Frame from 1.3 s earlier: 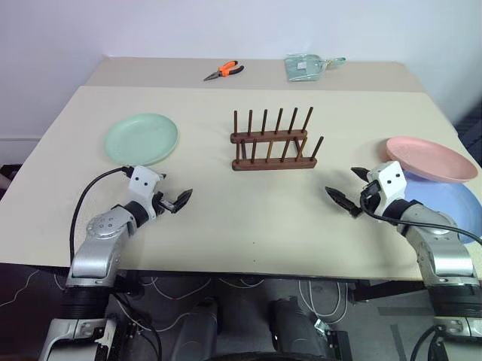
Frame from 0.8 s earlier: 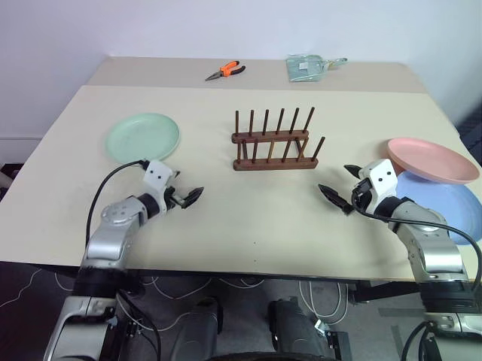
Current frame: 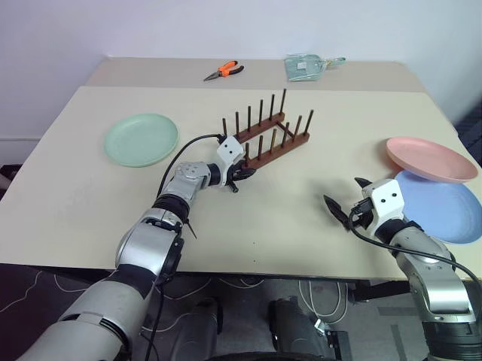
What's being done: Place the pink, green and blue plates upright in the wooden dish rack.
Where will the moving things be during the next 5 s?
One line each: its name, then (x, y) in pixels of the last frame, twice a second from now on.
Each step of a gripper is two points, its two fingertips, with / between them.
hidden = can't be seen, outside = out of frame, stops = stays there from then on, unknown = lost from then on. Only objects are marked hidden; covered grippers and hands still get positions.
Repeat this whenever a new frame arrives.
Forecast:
wooden dish rack: (268, 135) (277, 146) (286, 157) (294, 161) (296, 153) (296, 152) (300, 153) (302, 153) (297, 152) stops
pink plate: (432, 159) (430, 161) (428, 162) (426, 163) (430, 161) (436, 148) (412, 116) (361, 87) (348, 107) (342, 129) (345, 130)
left gripper: (249, 162)/(257, 170) (252, 172)/(259, 178) (256, 181)/(261, 186) (257, 183)/(261, 187) (259, 175)/(263, 178) (268, 175)/(272, 178) (262, 168)/(264, 171) (246, 158)/(248, 161) (250, 163)/(253, 166) (227, 155)/(237, 158) (134, 139)/(158, 141)
right gripper: (323, 195)/(354, 178) (320, 194)/(342, 181) (318, 193)/(331, 185) (316, 188)/(322, 185) (366, 184)/(384, 168) (399, 177)/(409, 167) (389, 145)/(394, 143) (350, 109)/(357, 107) (351, 115)/(362, 111) (357, 132)/(377, 119) (322, 195)/(342, 164)

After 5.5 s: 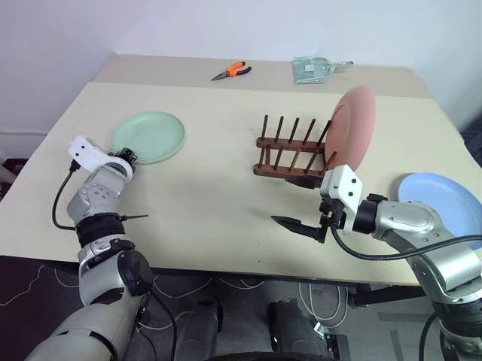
pink plate: (349, 131) (347, 130) (345, 129) (341, 128) (340, 127) (342, 127) (343, 131) (347, 133) (344, 132) (343, 132) (346, 132)
green plate: (148, 138) (216, 108) (268, 86) (276, 79) (297, 73) (306, 90) (306, 121) (309, 128) stops
blue plate: (444, 211) (440, 208) (438, 207) (435, 205) (436, 204) (438, 205) (439, 206) (443, 208) (441, 206) (446, 207) (389, 15)
left gripper: (127, 151)/(131, 153) (181, 113)/(184, 115) (222, 84)/(225, 87) (150, 70)/(175, 70) (179, 115)/(206, 127) (237, 160)/(255, 184) (243, 163)/(261, 188) (244, 161)/(262, 187) (254, 163)/(270, 191) (256, 164)/(272, 192) (196, 123)/(219, 145)
right gripper: (270, 217)/(285, 179) (264, 176)/(277, 138) (259, 143)/(267, 116) (265, 127)/(268, 123) (282, 103)/(288, 101) (295, 101)/(301, 100) (290, 110)/(315, 102) (371, 77)/(422, 60) (379, 175)/(409, 166) (404, 206)/(409, 202) (401, 0)/(410, 0)

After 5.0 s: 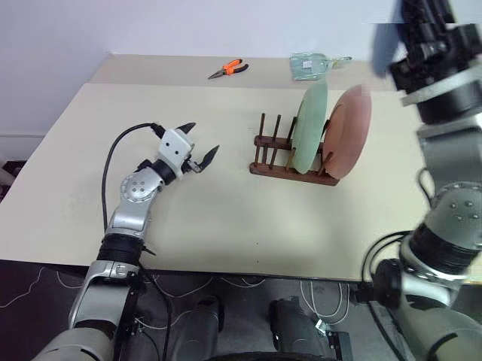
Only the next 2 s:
blue plate: (389, 15) (269, 81) (267, 96) (265, 110) (264, 122)
left gripper: (196, 123)/(219, 145) (206, 147)/(226, 171) (197, 153)/(217, 175) (189, 158)/(208, 179) (177, 165)/(197, 185)
right gripper: (401, 0)/(410, 0) (266, 55)/(273, 55) (304, 90)/(318, 87) (342, 126)/(364, 119) (364, 169)/(390, 159)

